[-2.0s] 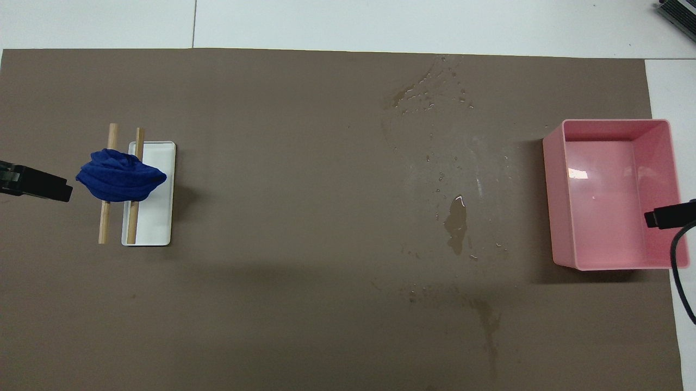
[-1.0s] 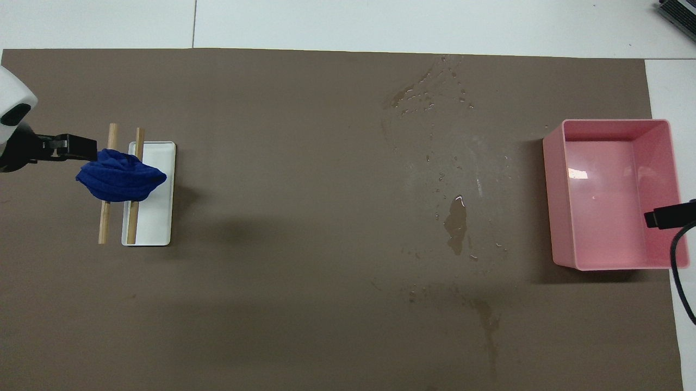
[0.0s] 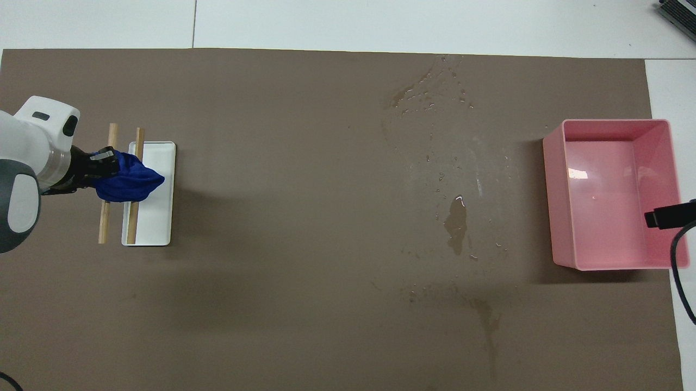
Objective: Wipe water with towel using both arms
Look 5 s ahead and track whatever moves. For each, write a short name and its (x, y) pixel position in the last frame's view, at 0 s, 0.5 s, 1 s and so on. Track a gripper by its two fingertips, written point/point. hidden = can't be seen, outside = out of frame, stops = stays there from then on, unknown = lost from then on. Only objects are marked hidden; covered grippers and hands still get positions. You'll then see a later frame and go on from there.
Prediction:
blue towel: (126, 177) (126, 176) (152, 173) (258, 173) (346, 179) (413, 178) (440, 190) (446, 194) (445, 197) (440, 204) (441, 235)
robot's left gripper: (115, 172)/(98, 180) (110, 171)/(102, 176) (132, 148)/(126, 156) (240, 161)/(235, 172) (338, 170)/(335, 181) (400, 177)/(399, 189) (427, 191)/(426, 203) (440, 184)/(441, 197) (437, 184)/(438, 197) (433, 176)/(436, 205) (363, 133)/(359, 191)
robot's right gripper: outside/(652, 220) outside/(652, 220) outside/(651, 221) (680, 221)/(625, 218) (591, 226)/(553, 188) (505, 216)/(492, 159) (438, 208)/(439, 150) (429, 212)/(427, 162) (423, 195)/(421, 186) (425, 204)/(423, 196) (440, 226)/(435, 220)

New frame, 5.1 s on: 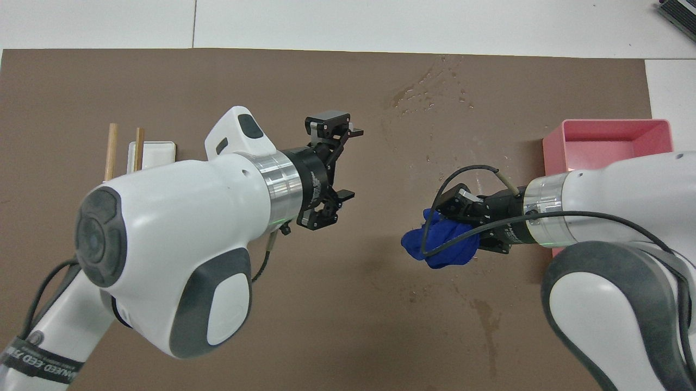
blue towel: (442, 239) (491, 239) (468, 236) (464, 224) (481, 197) (495, 173) (470, 193) (445, 212) (448, 219) (472, 189) (490, 191)
robot's left gripper: (351, 127)/(344, 184) (297, 133)/(258, 166) (212, 165)/(157, 169) (143, 180)/(86, 175) (122, 188)/(64, 183) (112, 193)/(53, 188) stops
robot's right gripper: (446, 228)/(440, 223) (487, 233)/(480, 233) (466, 231)/(460, 231) (461, 212)/(455, 212) (485, 175)/(479, 176) (509, 143)/(503, 146) (424, 187)/(418, 186) (419, 210)/(413, 208) (454, 217)/(448, 219) (481, 179)/(476, 183) (484, 159)/(479, 164)

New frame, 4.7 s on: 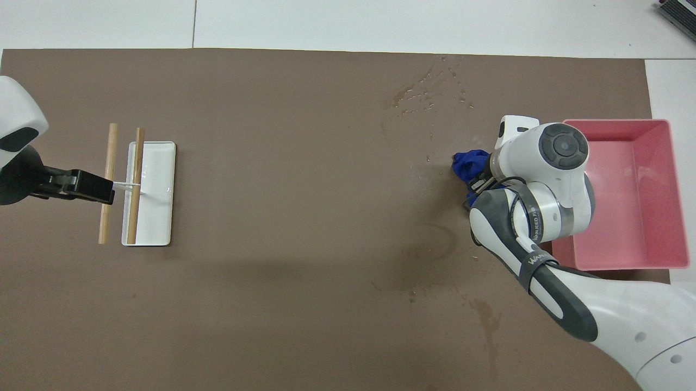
blue towel: (480, 179) (495, 197) (510, 215) (574, 231) (633, 209) (650, 191) (622, 203) (597, 212) stops
robot's right gripper: (483, 172)/(479, 176) (489, 160)/(484, 164) (512, 198)/(504, 202) (569, 230)/(560, 234) (667, 189)/(659, 196) (665, 177)/(658, 183) (673, 175)/(648, 197) outside (645, 187)/(588, 210) (585, 202)/(529, 211) (606, 187)/(551, 190)

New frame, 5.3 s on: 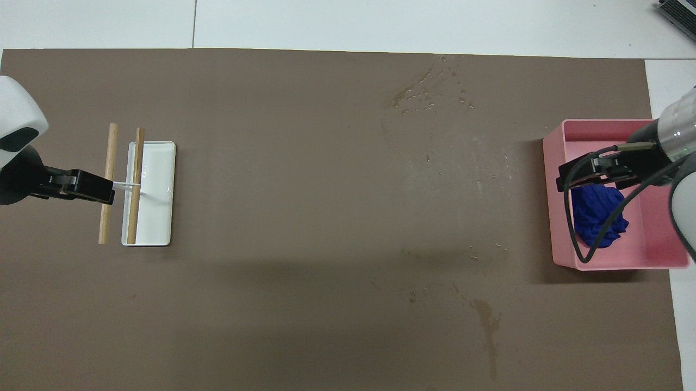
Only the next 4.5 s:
robot's right gripper: (616, 183)/(561, 185) (627, 196)/(573, 196) (636, 187)/(583, 189) (635, 187)/(583, 191) (631, 191)/(578, 195) (631, 190)/(579, 196) (632, 190)/(580, 196) (657, 172)/(601, 180) (655, 172)/(600, 180) (648, 173)/(595, 180)

